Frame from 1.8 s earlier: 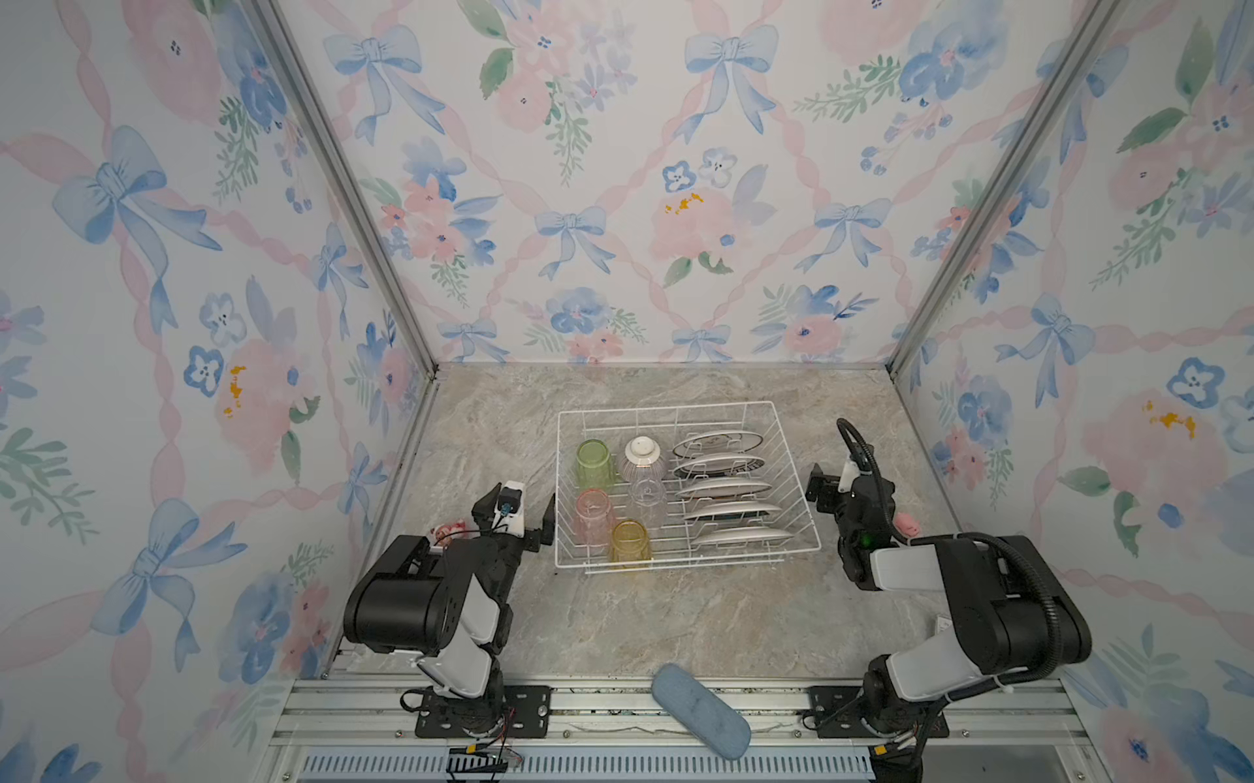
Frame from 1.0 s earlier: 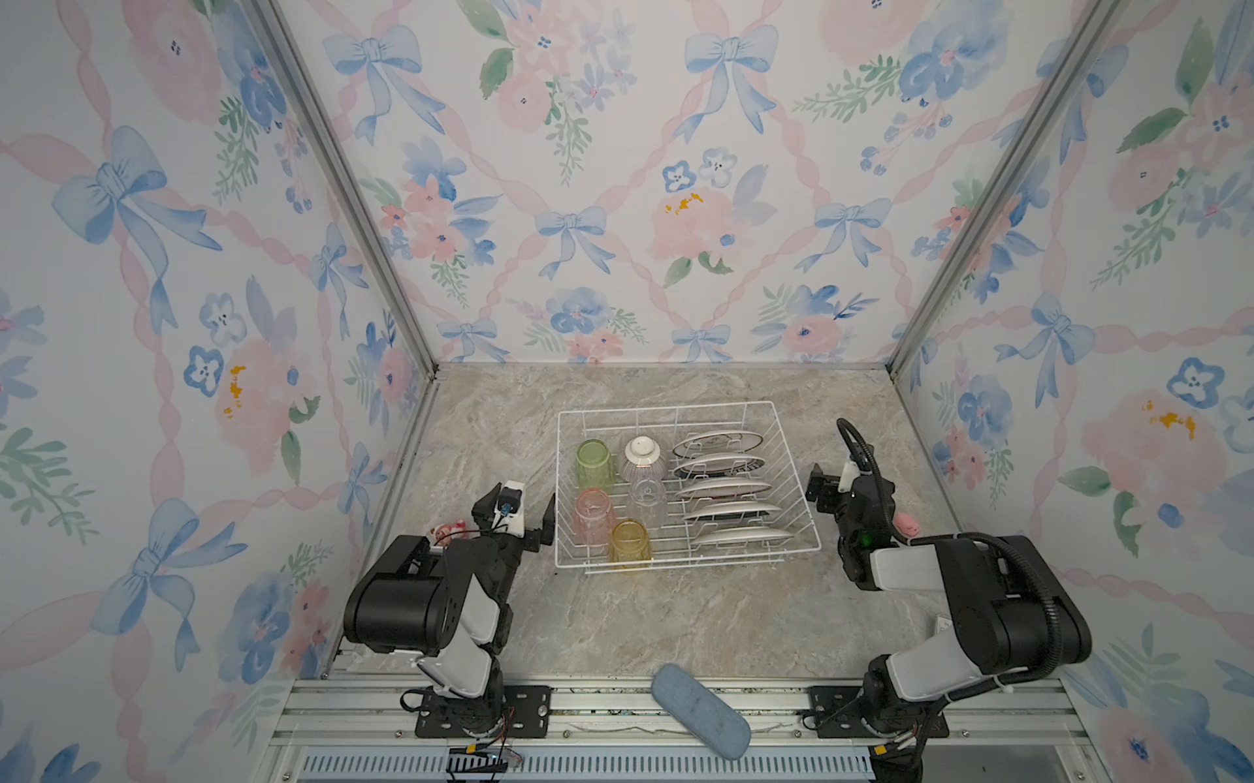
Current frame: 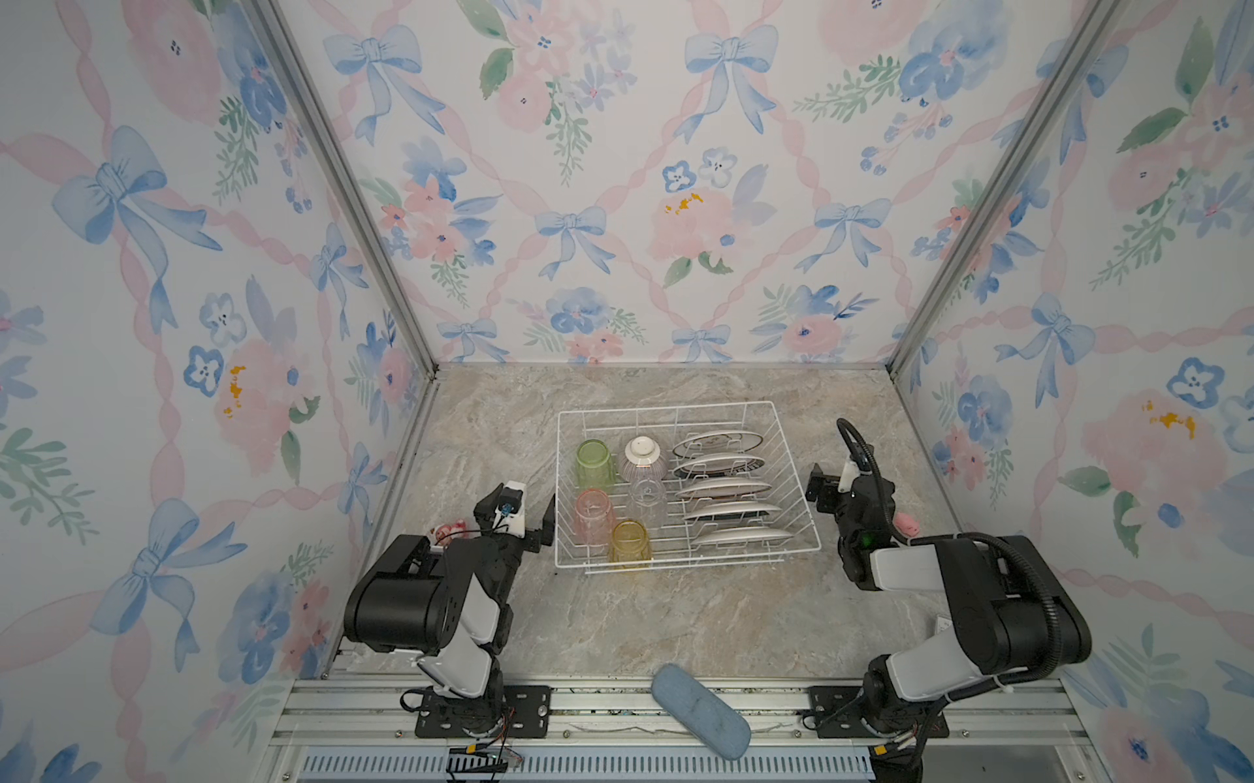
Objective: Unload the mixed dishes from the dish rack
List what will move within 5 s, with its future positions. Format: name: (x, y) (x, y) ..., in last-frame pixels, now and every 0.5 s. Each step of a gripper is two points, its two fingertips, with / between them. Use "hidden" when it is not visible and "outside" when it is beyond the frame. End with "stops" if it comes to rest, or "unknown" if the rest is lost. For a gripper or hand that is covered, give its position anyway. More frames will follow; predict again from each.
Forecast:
robot's left gripper: (508, 487)/(555, 498) (507, 487)/(555, 498) (507, 487)/(555, 498) (510, 487)/(554, 498) (495, 468)/(530, 473) (523, 438)/(553, 443) (593, 368)/(627, 381) (654, 401)/(663, 408) (692, 395)/(708, 410) (716, 405)/(729, 426) (721, 415)/(732, 435)
robot's right gripper: (816, 466)/(864, 472) (816, 466)/(864, 472) (816, 466)/(864, 472) (816, 466)/(864, 472) (816, 466)/(864, 472) (816, 466)/(864, 472) (817, 464)/(858, 468) (805, 418)/(845, 418) (785, 458)/(823, 454) (789, 461)/(828, 457) (792, 461)/(832, 458)

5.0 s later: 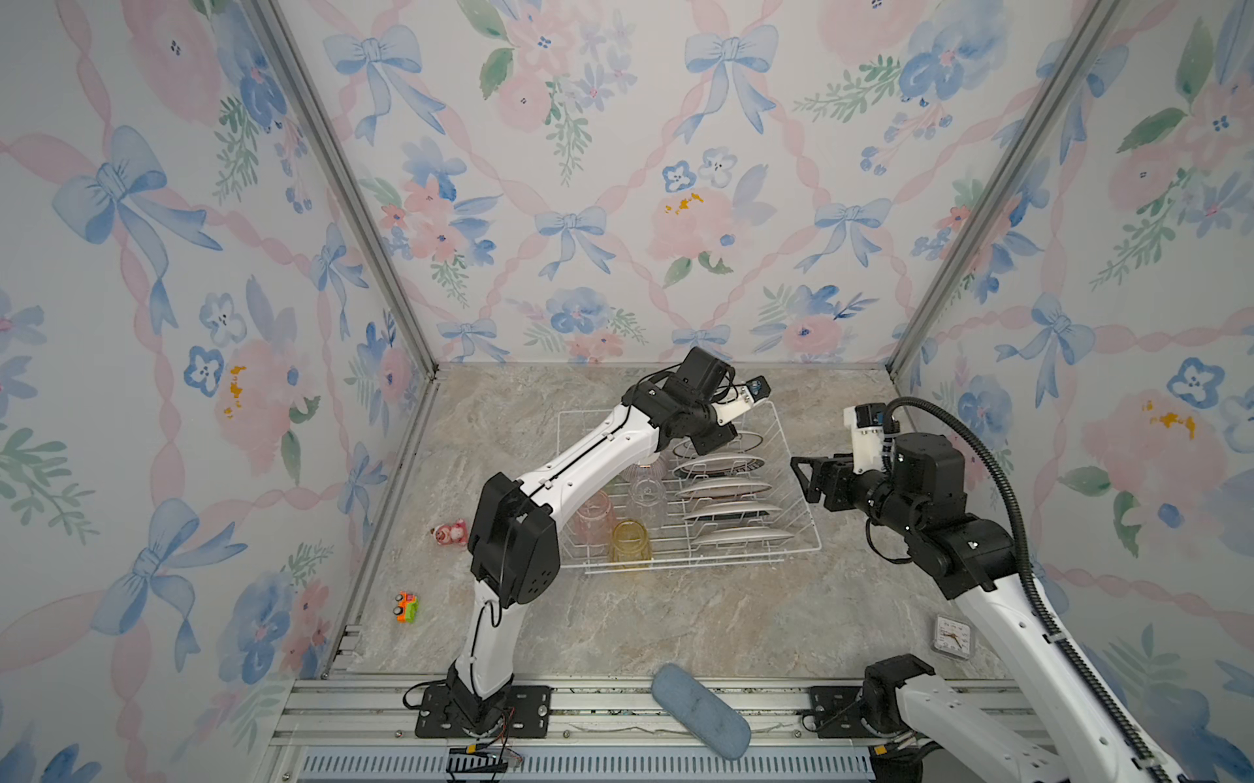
white plate with thin black rim: (717, 444) (717, 444) (717, 444) (718, 441) (719, 438) (723, 426) (730, 402) (730, 397) (745, 428) (754, 434) (763, 438)
robot's left gripper: (721, 415)/(732, 435) (722, 420)/(730, 437) (720, 425)/(724, 436) (719, 425)/(719, 427) (718, 420)/(718, 420) (723, 406)/(723, 407) (713, 362)/(713, 363) (708, 369)/(709, 369) (725, 387)/(725, 388) (733, 388)/(734, 389) (734, 390)/(740, 397)
robot's right gripper: (792, 461)/(832, 458) (794, 462)/(835, 458) (796, 465)/(837, 462) (796, 467)/(838, 464) (798, 470)/(840, 467) (799, 472)/(840, 468) (805, 462)/(840, 463) (796, 450)/(808, 453) (789, 442)/(798, 446) stops

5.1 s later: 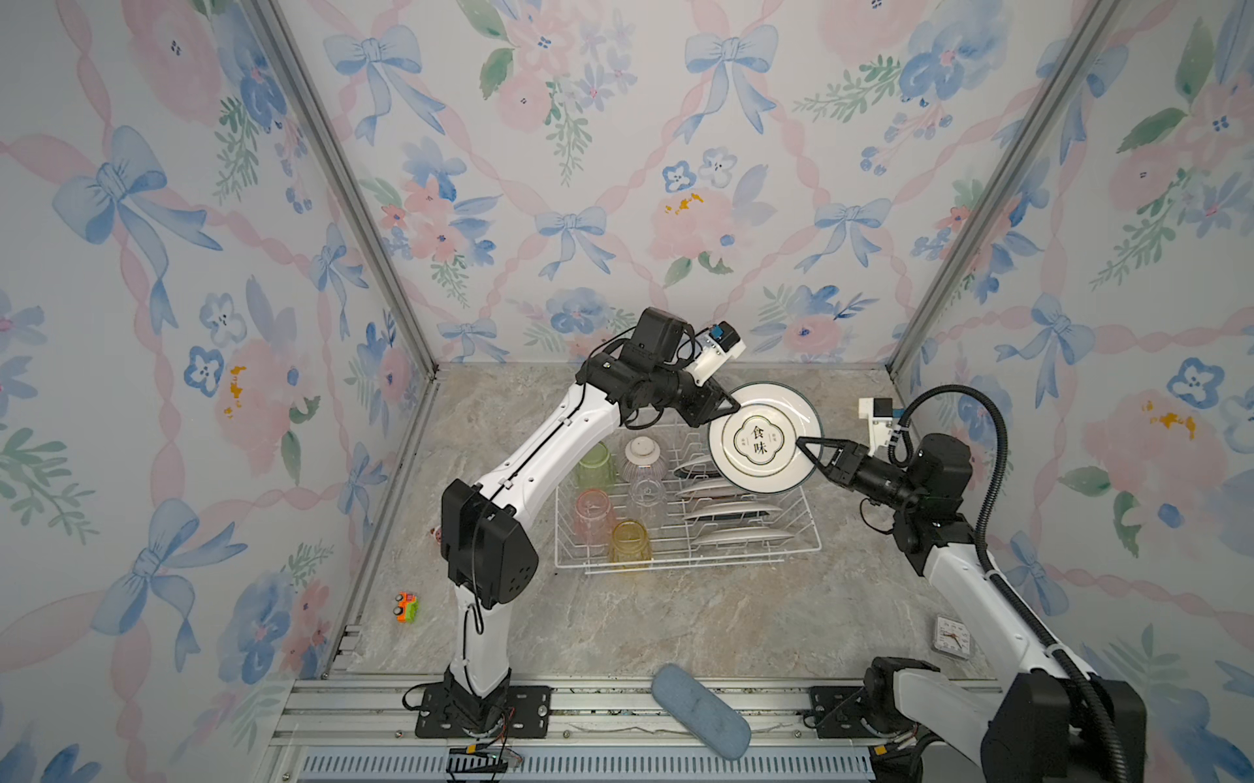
white plate with thin black rim: (764, 438) (848, 427) (842, 437) (836, 446) stops
robot's left gripper: (728, 397)/(736, 406) (660, 419)/(677, 432) (644, 434)/(662, 446) (655, 430)/(675, 443) (668, 431)/(687, 445) (674, 431)/(693, 447) (708, 437)/(724, 459) (718, 440)/(729, 462) (721, 449)/(725, 459) (722, 443)/(722, 445) (724, 437)/(724, 437)
robot's right gripper: (800, 440)/(800, 441) (880, 438)/(881, 439) (870, 461)/(871, 463) (861, 460)/(863, 463) (851, 466)/(857, 477) (853, 463)/(867, 483) (856, 441)/(881, 460) (846, 445)/(872, 462) stops

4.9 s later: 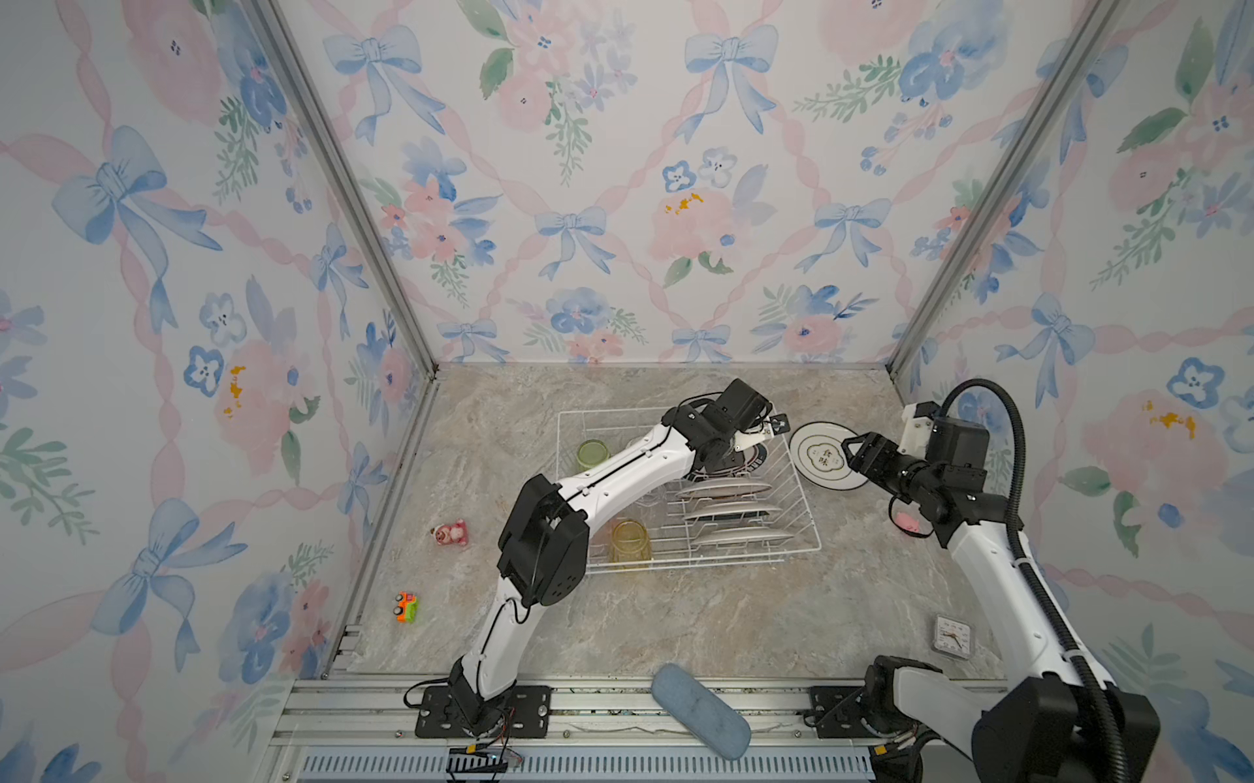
white plate with green and red rim: (723, 458) (726, 449) (723, 408) (726, 401) (735, 418) (741, 425) (735, 427) (803, 407) (833, 426) (850, 441) (844, 447)
robot's left gripper: (724, 438)/(725, 438) (725, 429)/(725, 430) (711, 380)/(711, 381) (700, 368)/(700, 368) (709, 387)/(709, 388) (713, 389)/(713, 390) (703, 389)/(708, 393) (660, 386)/(674, 396) (657, 443)/(672, 454) stops
robot's right gripper: (843, 443)/(870, 459) (835, 440)/(861, 455) (826, 436)/(847, 448) (800, 433)/(809, 437) (780, 435)/(788, 437) (770, 432)/(772, 433) (767, 434)/(767, 434) (832, 422)/(833, 423) (879, 447)/(880, 448) (871, 456)/(872, 458) (864, 462)/(864, 464)

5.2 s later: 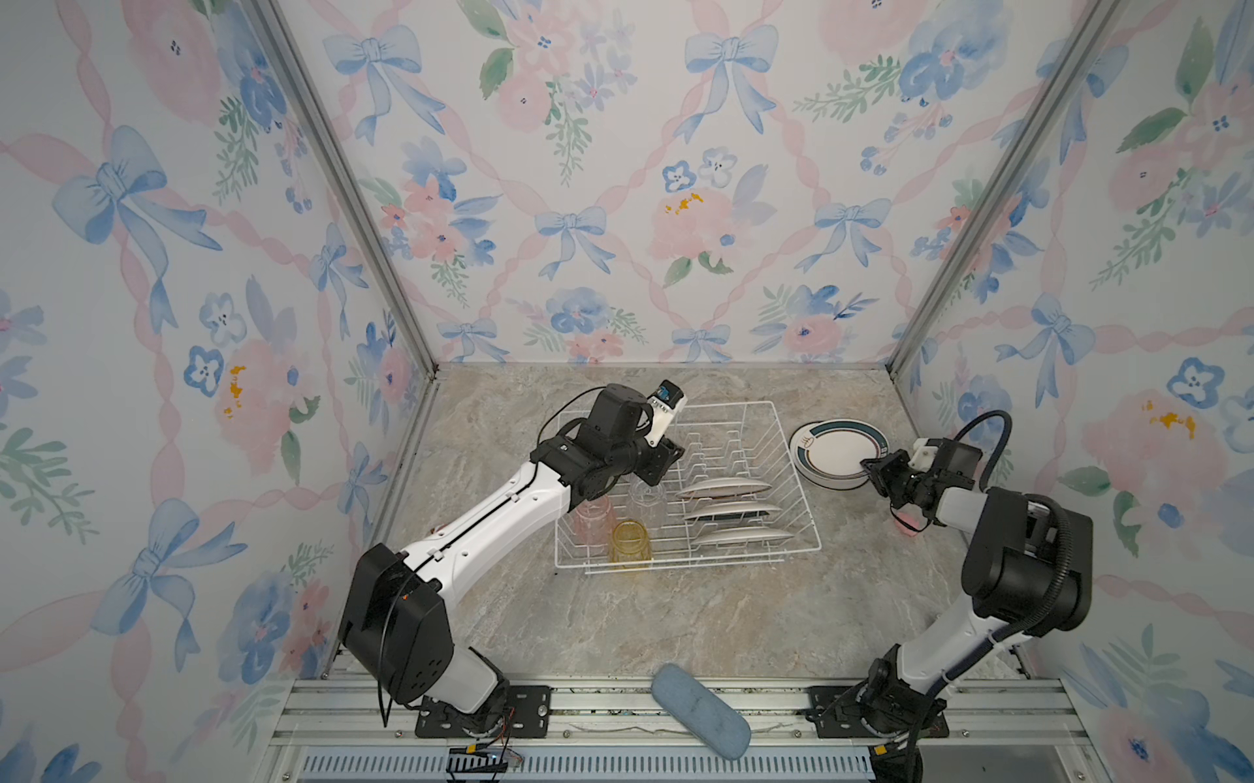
robot's left gripper: (665, 440)/(681, 451) (665, 440)/(681, 452) (665, 440)/(681, 452) (666, 440)/(681, 452) (696, 445)/(711, 459) (693, 451)/(707, 468) (708, 473)/(719, 492) (720, 473)/(729, 492) (723, 473)/(729, 487) (724, 464)/(727, 471) (722, 459)/(722, 460)
robot's right gripper: (862, 461)/(864, 466) (857, 467)/(866, 482) (850, 472)/(866, 488) (853, 470)/(872, 486) (861, 438)/(889, 452) (860, 454)/(894, 463) (839, 457)/(872, 464) (833, 453)/(866, 460) (826, 454)/(859, 460) stops

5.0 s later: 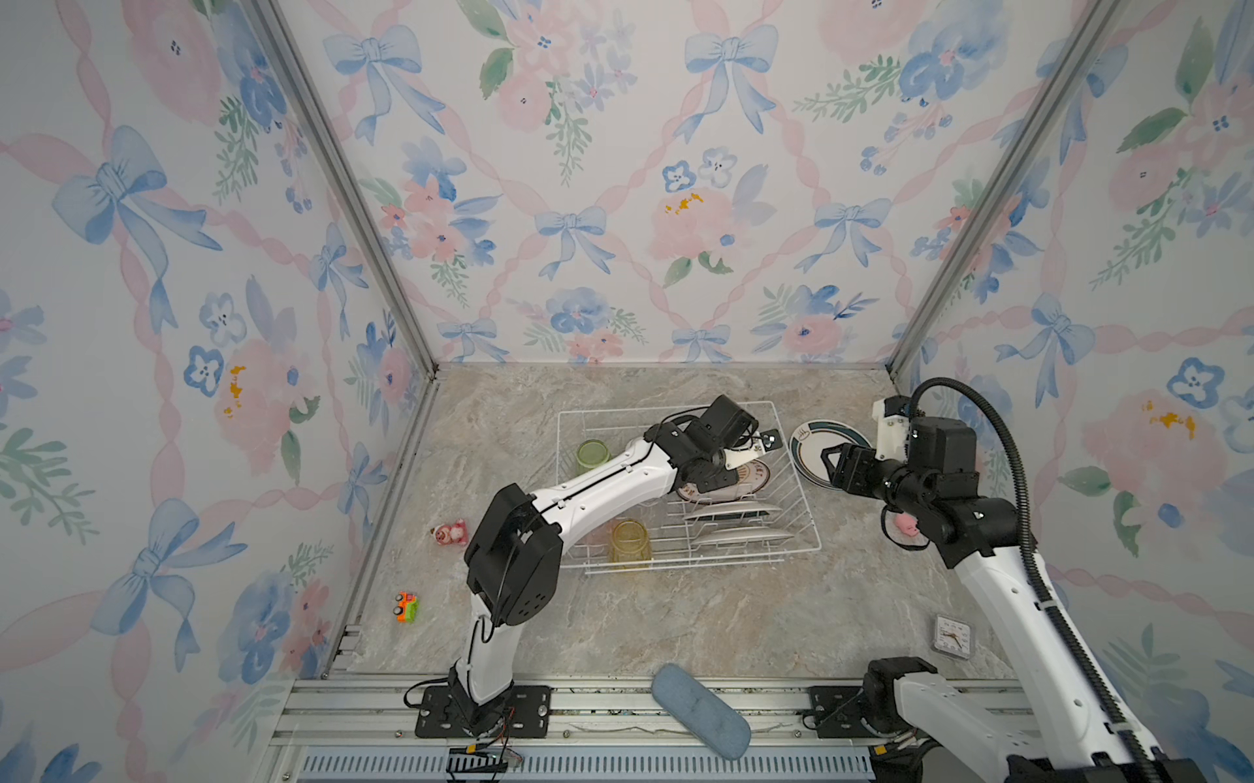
plate with orange sunburst pattern: (721, 482) (721, 482) (719, 437) (709, 430) (715, 431) (718, 435) (717, 435) (716, 435) (715, 435) (729, 427) (838, 414)
robot's left gripper: (722, 459)/(722, 460) (719, 455)/(719, 456) (703, 415)/(704, 415) (669, 393)/(670, 393) (679, 404)/(680, 404) (682, 407)/(682, 407) (680, 404)/(680, 404) (680, 405)/(681, 405) (681, 404)/(681, 404) (665, 398)/(674, 404) (660, 434)/(673, 443)
robot's right gripper: (823, 453)/(854, 460) (820, 452)/(851, 459) (814, 450)/(844, 458) (789, 446)/(804, 451) (768, 440)/(778, 444) (766, 445)/(777, 450) (783, 447)/(791, 448) (752, 451)/(758, 453) (743, 445)/(744, 446) (759, 437)/(760, 438) (870, 428)/(871, 429)

